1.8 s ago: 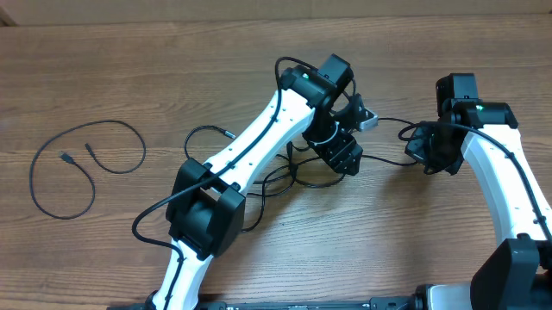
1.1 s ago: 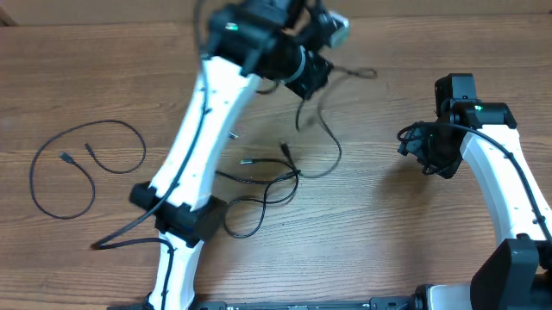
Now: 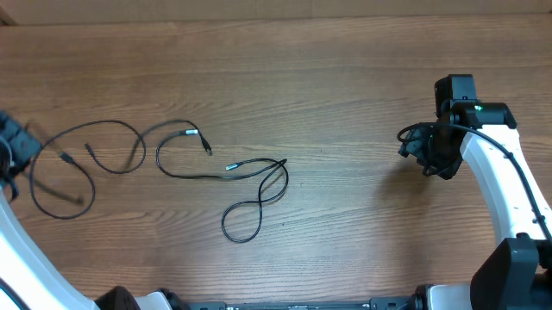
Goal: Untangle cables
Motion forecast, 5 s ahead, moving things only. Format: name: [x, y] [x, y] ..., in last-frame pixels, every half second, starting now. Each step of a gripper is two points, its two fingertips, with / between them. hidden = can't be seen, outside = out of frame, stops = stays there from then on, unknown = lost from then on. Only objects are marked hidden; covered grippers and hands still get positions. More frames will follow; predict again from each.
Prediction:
black cable with black plugs: [103, 158] [114, 167] [125, 177] [125, 177] [125, 177] [125, 177] [125, 177] [125, 177] [125, 177] [123, 177] [113, 178]
robot's left gripper: [13, 157]/[13, 157] [33, 159]/[33, 159] [91, 135]/[114, 119] [165, 128]/[190, 120] [194, 160]/[217, 151] [195, 158]/[217, 149] [193, 157]/[218, 147] [190, 158]/[217, 147] [193, 159]/[207, 153] [199, 159]/[199, 159] [164, 137]/[164, 137]

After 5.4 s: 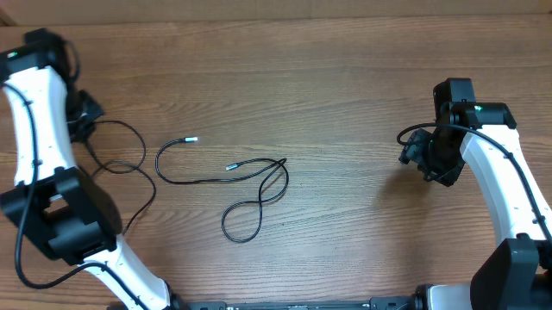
black cable with black plugs: [100, 177] [94, 186] [90, 188] [86, 189] [86, 189] [86, 189] [85, 187] [75, 169] [63, 158] [69, 162] [74, 166]
robot's left gripper: [84, 140]/[84, 140] [62, 173]/[100, 144] [71, 187]/[113, 155] [123, 238]/[160, 211] [135, 232]/[150, 221] [140, 219]/[142, 218] [139, 225]/[148, 218] [96, 130]/[96, 130] [41, 116]/[41, 116] [52, 138]/[86, 109] [131, 131]/[131, 131]

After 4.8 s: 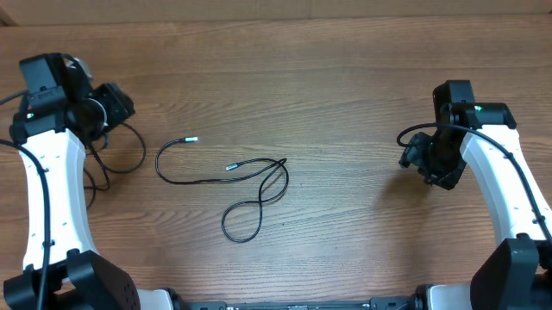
black cable with black plugs: [76, 164] [72, 169] [72, 175] [70, 176] [68, 180] [66, 183] [66, 183] [66, 183] [69, 174] [65, 140] [83, 121]
robot's left gripper: [109, 116]/[129, 101] [118, 145]/[118, 145] [103, 156]/[103, 156] [111, 169]/[111, 168] [85, 211]/[86, 210] [94, 181]/[97, 178] [88, 198]/[98, 187] [57, 211]/[72, 193] [75, 189]/[76, 189] outside/[17, 72] [56, 123]/[84, 98]

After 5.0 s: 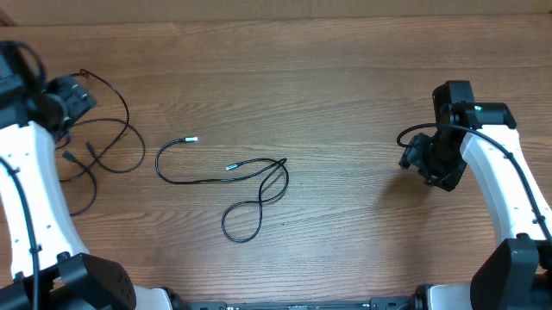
black cable with silver plugs: [231, 183] [231, 183] [231, 183] [270, 147] [286, 135] [294, 127] [261, 109] [199, 102] [213, 113] [114, 124] [53, 138]
robot's left gripper: [56, 123]/[84, 98] [188, 115]/[194, 114] [263, 167]/[276, 171] [285, 136]/[285, 136] [306, 100]/[306, 100] [313, 94]/[313, 94] [265, 89]/[265, 89] [153, 71]/[154, 70] [173, 65]/[173, 65] outside outside
robot's right gripper: [406, 169]/[432, 182] [406, 168]/[432, 182] [405, 168]/[432, 182] [385, 160]/[410, 173] [323, 162]/[341, 164] [334, 163]/[357, 169] [391, 165]/[415, 176] [417, 163]/[440, 176] [410, 163]/[434, 176] stops

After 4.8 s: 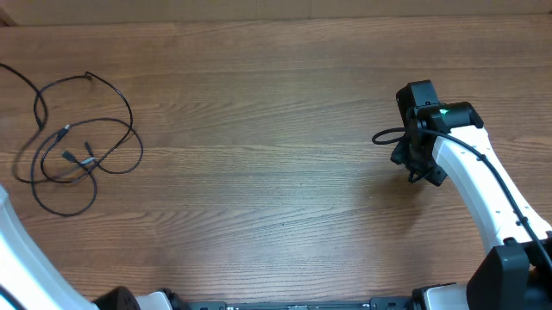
black cable with silver plugs: [34, 129] [80, 151] [91, 164] [91, 171] stops
robot's left gripper: outside [50, 115]/[50, 115] [36, 138]/[79, 108] [82, 118]/[125, 95] [167, 111]/[213, 108] [177, 180]/[224, 180] [143, 201]/[197, 197] [120, 210]/[176, 203] stops
robot's right gripper: [409, 162]/[433, 175] [407, 163]/[431, 176] [407, 164]/[431, 177] [379, 148]/[406, 161] [350, 141]/[388, 147] [357, 121]/[399, 126] [368, 151]/[412, 155] [391, 166]/[440, 165] [393, 169]/[442, 169] [399, 166]/[450, 164] [397, 169]/[444, 163]

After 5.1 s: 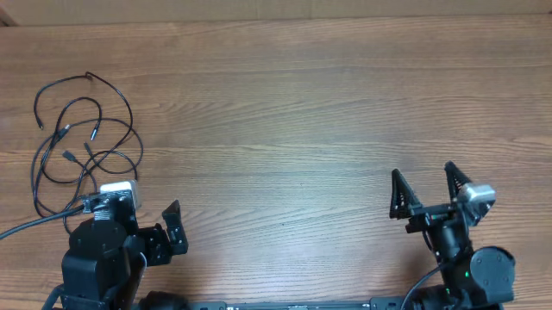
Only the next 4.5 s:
robot's left gripper: [122, 211]/[177, 204] [122, 211]/[177, 204] [122, 211]/[177, 204] [122, 211]/[177, 204] [122, 211]/[177, 204] [123, 212]/[178, 205] [144, 183]/[191, 180] [150, 170]/[199, 174] [165, 181]/[209, 184] [165, 181]/[209, 184]
robot's right gripper: [397, 171]/[445, 164] [402, 168]/[450, 160] [392, 174]/[436, 172] stops

